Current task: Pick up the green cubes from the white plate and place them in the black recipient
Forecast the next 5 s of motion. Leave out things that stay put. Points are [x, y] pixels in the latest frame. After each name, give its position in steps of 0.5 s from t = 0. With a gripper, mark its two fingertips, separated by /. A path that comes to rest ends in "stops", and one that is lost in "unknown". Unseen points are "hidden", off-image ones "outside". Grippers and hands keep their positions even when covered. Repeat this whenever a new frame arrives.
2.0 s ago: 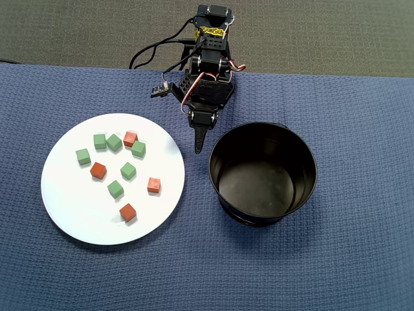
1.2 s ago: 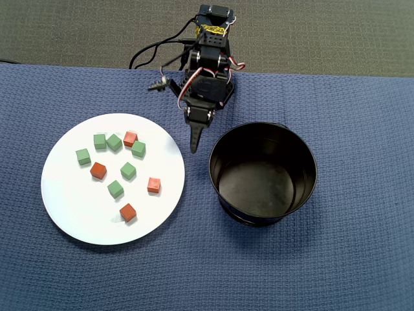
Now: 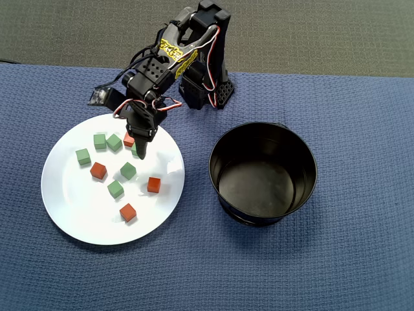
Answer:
green cube: [138, 148] [138, 150] [136, 153] [135, 153] [136, 153] [136, 154] [136, 154] [136, 154] [136, 154] [134, 150] [164, 137]
gripper: [153, 136]/[146, 152] [142, 145]/[139, 161] [144, 141]/[141, 157] [145, 140]/[142, 156] [139, 146]/[134, 159] [138, 147]/[134, 156] [137, 147]/[132, 154] [138, 150]/[133, 156] [139, 152]/[136, 156] [137, 148]/[136, 150] [167, 141]/[166, 143]

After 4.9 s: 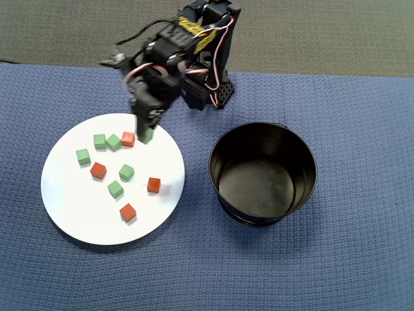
green cube: [146, 134] [240, 151] [260, 183] stops
green cube: [126, 172] [126, 172] [126, 172] [126, 172] [126, 172] [126, 172] [126, 172] [126, 172] [118, 168] [125, 150] [218, 155]
gripper: [152, 136]/[150, 137] [245, 150]/[244, 152] [195, 153]/[191, 162] [123, 150]/[123, 162] [121, 150]/[128, 157] [118, 156]/[126, 161] [115, 164]/[124, 170] [116, 168]/[126, 174] [114, 171]/[116, 172] [122, 153]/[123, 154] [215, 159]/[217, 160]

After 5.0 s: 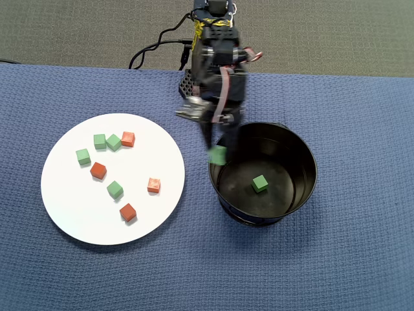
green cube: [260, 183] [265, 189] [265, 189] [265, 189] [265, 189] [265, 189] [265, 189] [265, 189] [265, 189] [265, 189] [254, 203]
green cube: [218, 155] [254, 166] [248, 162] stops
green cube: [115, 189] [115, 189] [115, 189] [115, 189] [115, 189] [114, 189] [110, 188] [138, 181] [189, 169] [267, 179] [272, 189]
gripper: [215, 159]/[217, 160] [223, 163]/[249, 173] [125, 174]/[131, 186] [104, 182]/[120, 195] [105, 185]/[121, 197] [104, 186]/[117, 196] [103, 187]/[105, 189] [97, 182]/[99, 184] [166, 167]/[167, 169] [260, 160]/[274, 167] [160, 167]/[176, 180]

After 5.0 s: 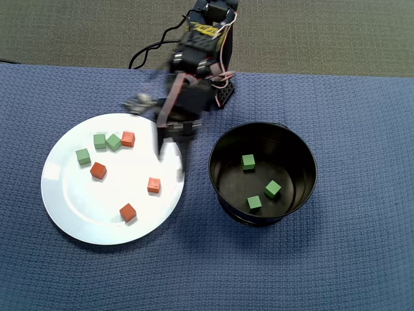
green cube: [83, 156] [83, 156] [83, 156] [83, 156] [83, 156] [81, 151] [84, 146] [119, 141] [210, 159] [256, 190] [252, 190]
gripper: [160, 167]/[176, 180] [83, 158]/[90, 173] [82, 149]/[87, 163] [79, 149]/[83, 162] [77, 149]/[80, 161] [77, 151]/[77, 155] [78, 149]/[78, 151] [106, 149]/[107, 151] [223, 156]/[224, 157] [229, 154]/[248, 166] [95, 145]/[92, 160]

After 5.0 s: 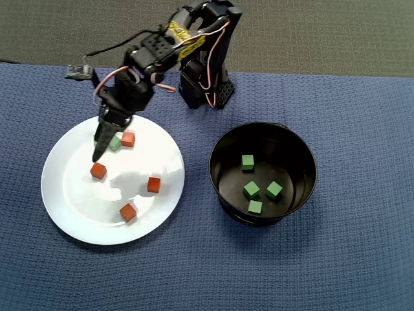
green cube: [114, 143] [114, 143] [114, 143] [114, 143] [114, 143] [113, 142] [113, 142] [113, 142] [111, 140] [116, 135] [128, 130]
gripper: [95, 145]/[92, 160] [116, 134]/[111, 151] [104, 131]/[111, 148] [110, 122]/[124, 133] [102, 130]/[114, 141] [100, 135]/[110, 146] [104, 138]/[113, 148] [106, 139]/[111, 145] [106, 139]/[108, 141] [111, 136]/[112, 138] [123, 130]/[124, 132]

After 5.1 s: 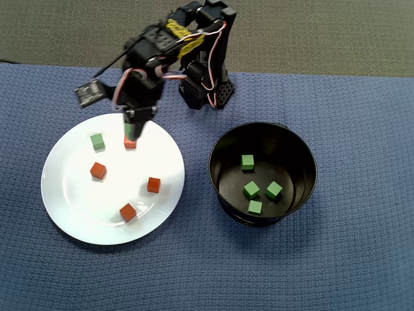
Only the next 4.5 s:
green cube: [131, 129] [221, 153] [287, 173] [284, 176] stops
gripper: [129, 132]/[130, 134] [222, 156]/[224, 157] [210, 155]/[229, 173] [97, 144]/[112, 162] [100, 134]/[107, 152] [95, 127]/[102, 144] [90, 133]/[99, 149] [88, 137]/[93, 146] [90, 136]/[95, 146] [91, 137]/[92, 138]

